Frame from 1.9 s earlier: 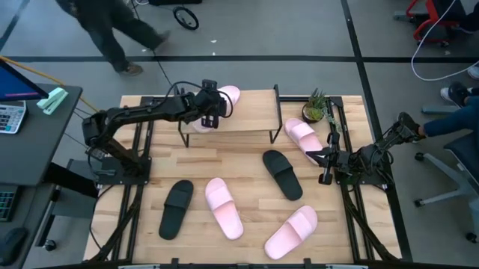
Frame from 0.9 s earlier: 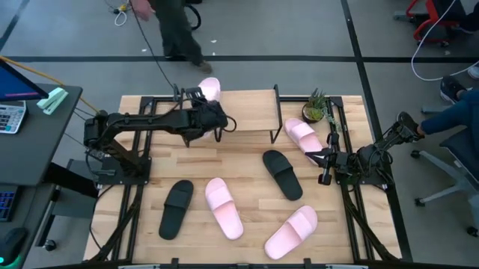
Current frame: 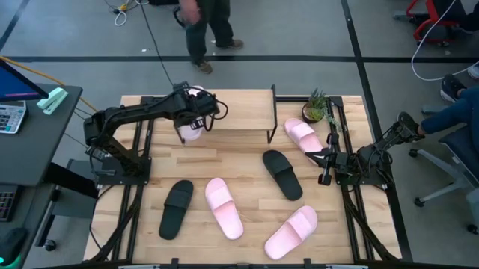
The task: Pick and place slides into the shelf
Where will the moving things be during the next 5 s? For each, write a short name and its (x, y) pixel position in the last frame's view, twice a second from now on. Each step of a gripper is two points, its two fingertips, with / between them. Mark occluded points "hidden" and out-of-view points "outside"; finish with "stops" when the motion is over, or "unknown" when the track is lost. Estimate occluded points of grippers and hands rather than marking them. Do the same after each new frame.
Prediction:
pink slide: (192, 113) (192, 105) (189, 105) stops
robot's left gripper: (191, 100)/(191, 100) (186, 93)/(187, 93) (185, 91)/(187, 95) (184, 86)/(185, 93) (185, 87)/(186, 95) (185, 95)/(187, 103) (191, 104)/(193, 112) (201, 99)/(204, 107) (204, 91)/(208, 98) stops
robot's right gripper: (305, 154)/(305, 153) (305, 154)/(305, 154) (305, 154)/(305, 154) (305, 154)/(305, 154) (305, 154)/(305, 154) (305, 154)/(305, 154) (303, 157)/(304, 155) (306, 156)/(307, 147) (291, 148)/(297, 140) (294, 139)/(302, 137) (294, 141)/(302, 140)

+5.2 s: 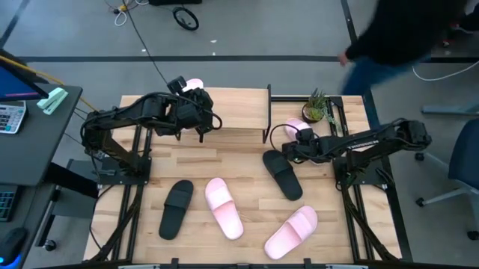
pink slide: (306, 141) (305, 139) (305, 138) (305, 138) (306, 124) (283, 109) (252, 100) (246, 101) (241, 101) (237, 108) (243, 106)
robot's left gripper: (201, 94)/(204, 98) (201, 94)/(204, 98) (201, 94)/(204, 98) (197, 96)/(200, 100) (197, 97)/(200, 101) (197, 98)/(199, 101) (196, 99)/(197, 101) (194, 100)/(195, 101) (194, 99)/(195, 101) (193, 99)/(195, 101) (195, 103)/(197, 105)
robot's right gripper: (293, 143)/(301, 141) (298, 134)/(304, 133) (299, 132)/(300, 132) (296, 137)/(296, 137) (299, 127)/(300, 127) (284, 111)/(285, 111) (240, 104)/(241, 103) (235, 92)/(236, 91) (233, 95)/(237, 93) (230, 102)/(234, 100) (237, 114)/(241, 111)

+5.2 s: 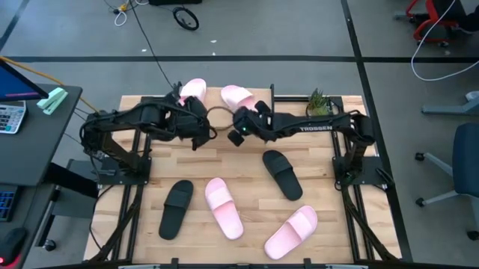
pink slide: (245, 106) (245, 106) (245, 106) (245, 105) (243, 103) (243, 103) (242, 101) (241, 100) (238, 102) (227, 106) (217, 103)
robot's left gripper: (197, 111)/(199, 113) (207, 123)/(209, 126) (233, 112)/(237, 117) (242, 111)/(248, 119) (233, 100)/(239, 106) (233, 100)/(239, 106) (229, 91)/(236, 98) (228, 89)/(234, 94) (232, 95)/(233, 95) (224, 93)/(224, 93) (211, 91)/(211, 91)
robot's right gripper: (238, 120)/(242, 117) (259, 112)/(262, 108) (300, 94)/(305, 91) (309, 103)/(314, 100) stops

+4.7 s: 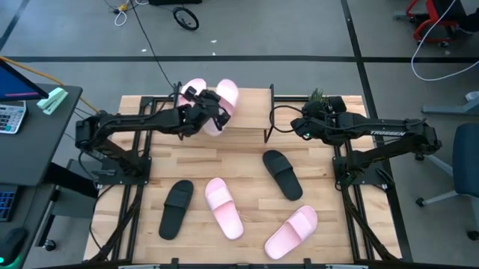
pink slide: (222, 107) (216, 104) (215, 104) stops
robot's left gripper: (216, 94)/(217, 94) (207, 93)/(208, 93) (204, 94)/(206, 96) (205, 89)/(210, 92) (200, 93)/(205, 96) (205, 97)/(210, 100) (210, 98)/(214, 100) (237, 149)/(237, 150) (230, 197)/(230, 204) (220, 197)/(222, 206) (221, 195)/(223, 199)
robot's right gripper: (308, 104)/(313, 102) (308, 104)/(313, 102) (308, 105)/(313, 102) (308, 105)/(313, 102) (308, 104)/(313, 102) (308, 104)/(313, 102) (308, 104)/(313, 102) (308, 105)/(312, 102) (302, 114)/(306, 112) (287, 146)/(289, 142) (287, 159)/(290, 155)

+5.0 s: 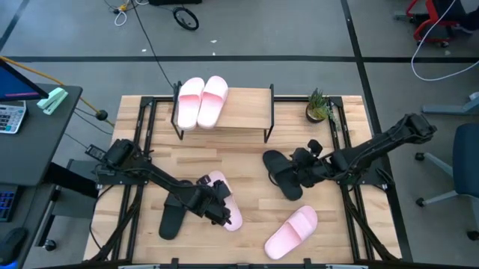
pink slide: (224, 200) (228, 197) (228, 196) (229, 197) (236, 189) (248, 137) (247, 105) (241, 103) stops
robot's left gripper: (222, 194)/(224, 198) (230, 190)/(231, 192) (228, 185)/(231, 194) (223, 180)/(227, 187) (237, 186)/(237, 187) (247, 122)/(247, 122) (252, 93)/(252, 94) (243, 89)/(243, 89) (237, 90)/(238, 95) (242, 96)/(242, 97) (256, 118)/(256, 118)

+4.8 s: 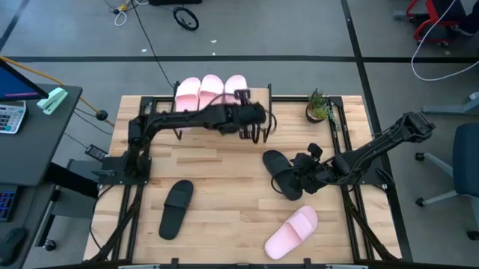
robot's left gripper: (252, 109)/(252, 109) (259, 118)/(259, 118) (253, 115)/(253, 116) (243, 114)/(243, 114) (257, 103)/(258, 103) (262, 94)/(262, 94) (251, 89)/(251, 89) (252, 91)/(252, 91) (260, 105)/(260, 105) (240, 164)/(240, 165) (232, 176)/(232, 177)
robot's right gripper: (288, 165)/(290, 161) (288, 165)/(290, 161) (288, 165)/(290, 161) (288, 165)/(291, 161) (288, 165)/(291, 160) (289, 163)/(291, 159) (288, 159)/(291, 155) (288, 159)/(291, 155) (288, 163)/(290, 159) (279, 204)/(278, 199) (287, 226)/(287, 222)

